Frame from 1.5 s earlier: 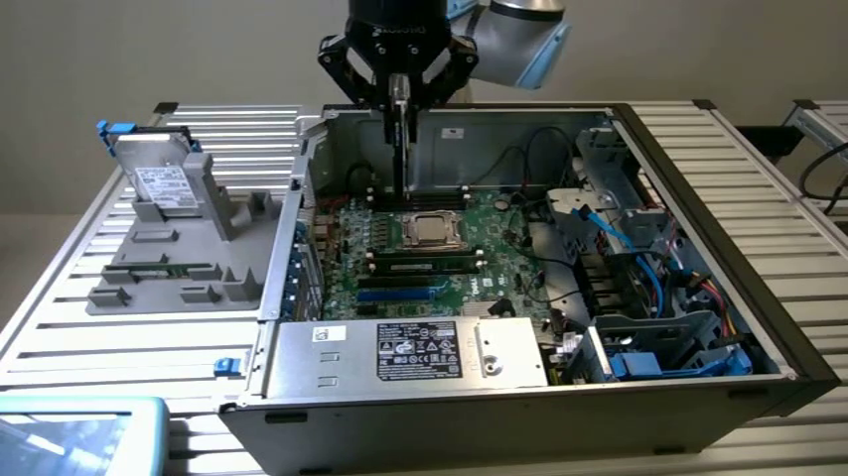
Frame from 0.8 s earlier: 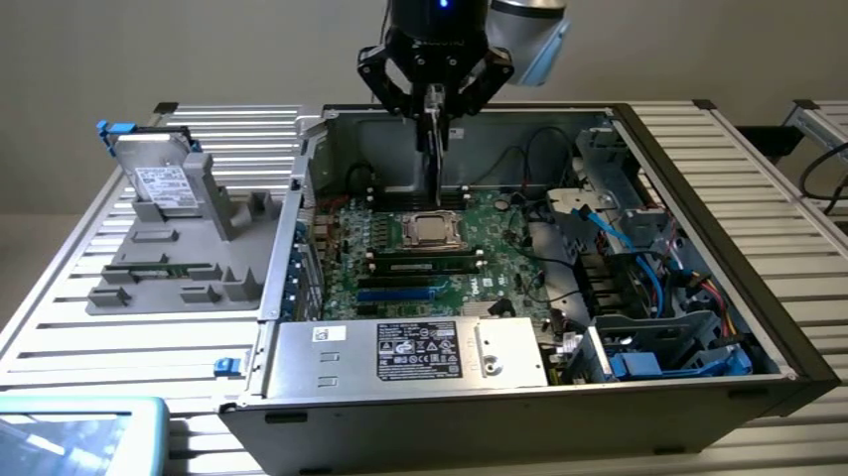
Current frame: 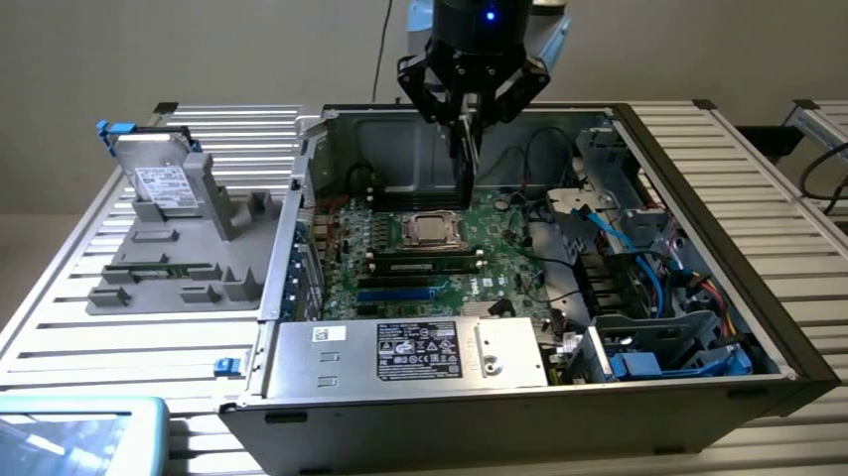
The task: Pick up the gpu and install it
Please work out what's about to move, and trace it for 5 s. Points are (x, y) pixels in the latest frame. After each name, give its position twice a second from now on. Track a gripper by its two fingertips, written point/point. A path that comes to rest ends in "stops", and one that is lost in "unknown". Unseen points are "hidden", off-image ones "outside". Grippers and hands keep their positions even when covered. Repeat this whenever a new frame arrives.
graphics card: (465, 156) (465, 156) (466, 156) (466, 156) (465, 156) (462, 155) (460, 155) (456, 154) (453, 153) stops

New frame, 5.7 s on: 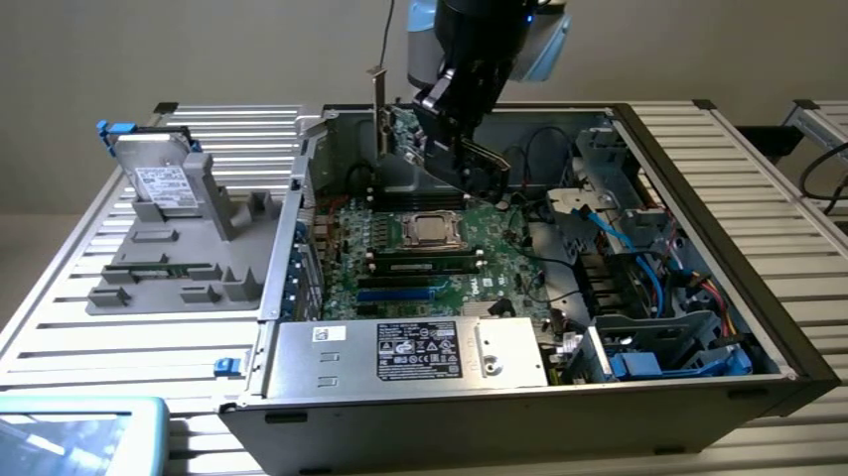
graphics card: (444, 152) (441, 154) (438, 155) (435, 157) (433, 159) (432, 162) (432, 165) (432, 171) (434, 176) stops
gripper: (455, 152)/(446, 160) (454, 153)/(445, 162) (452, 154)/(445, 164) (451, 155)/(445, 165) (449, 157)/(445, 167) (448, 158)/(445, 169) (448, 161)/(447, 171) (449, 164)/(449, 175) (450, 168)/(451, 178) stops

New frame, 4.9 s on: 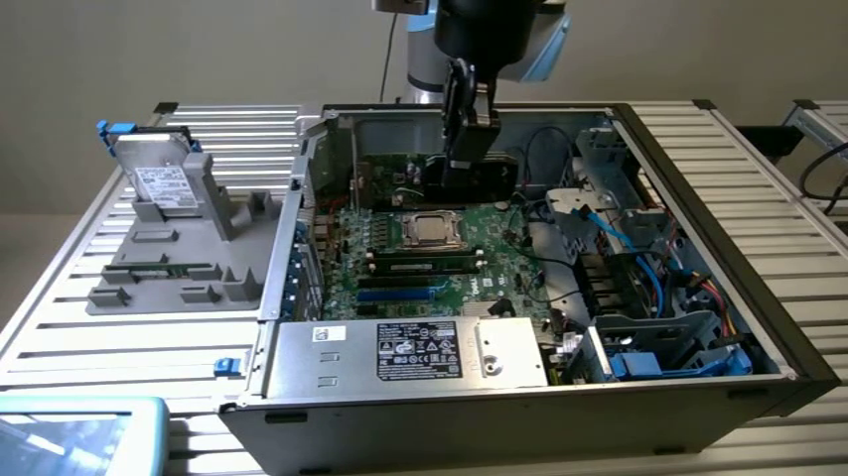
graphics card: (436, 178) (437, 181) (436, 184) (432, 186) (428, 189) (424, 192) (421, 195) (417, 197) stops
gripper: (450, 171)/(452, 181) (453, 173)/(456, 184) (451, 176)/(453, 187) (447, 181)/(449, 191) (443, 182)/(445, 192) (437, 186)/(439, 196) (435, 188)/(437, 198) (432, 190)/(433, 201) stops

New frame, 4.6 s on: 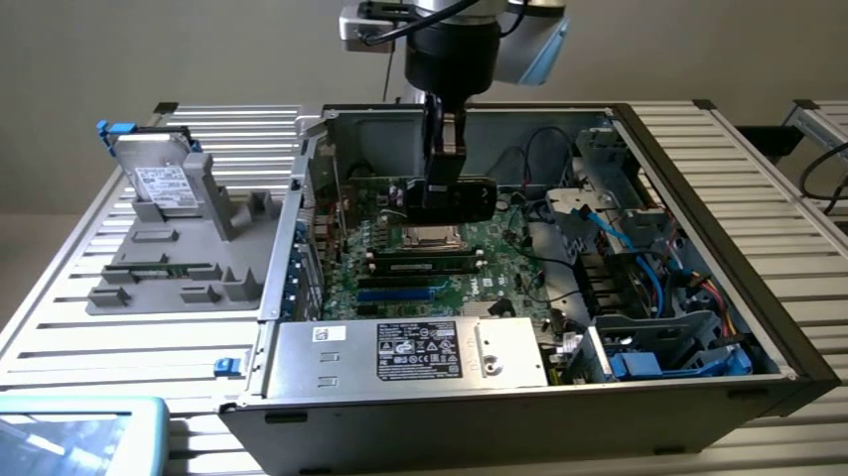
graphics card: (417, 200) (417, 202) (415, 205) (413, 208) (409, 209) (404, 210) (401, 213) (401, 215) (401, 219) (400, 222) (400, 228)
gripper: (432, 193)/(433, 203) (432, 195)/(433, 205) (431, 197)/(432, 208) (430, 200)/(431, 211) (425, 202)/(426, 212) (421, 203)/(422, 214) (418, 204)/(419, 215) (418, 207)/(419, 218) (418, 210)/(418, 221) (417, 215)/(417, 226) (416, 221)/(416, 231)

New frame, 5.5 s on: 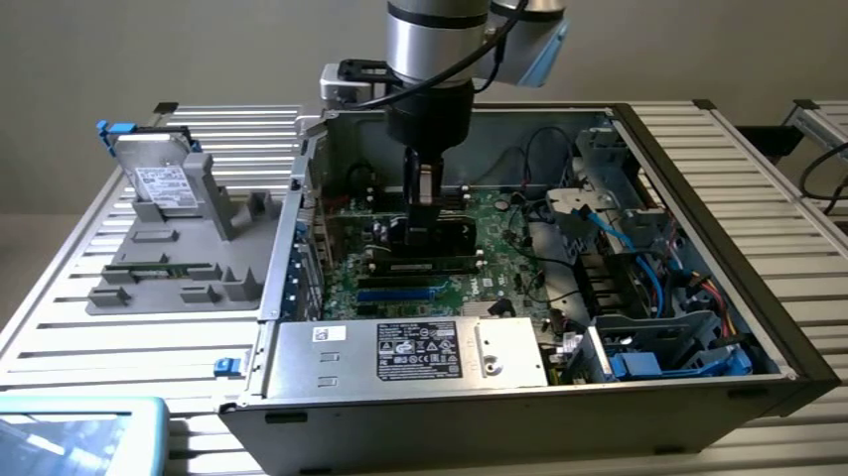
graphics card: (400, 235) (400, 244) (399, 250) (397, 253) (395, 257) (393, 259) (390, 260) stops
gripper: (415, 229)/(416, 240) (415, 238)/(416, 249) (414, 245)/(414, 256) (412, 250)/(412, 262) (409, 253)/(409, 264) (408, 254)/(408, 266) stops

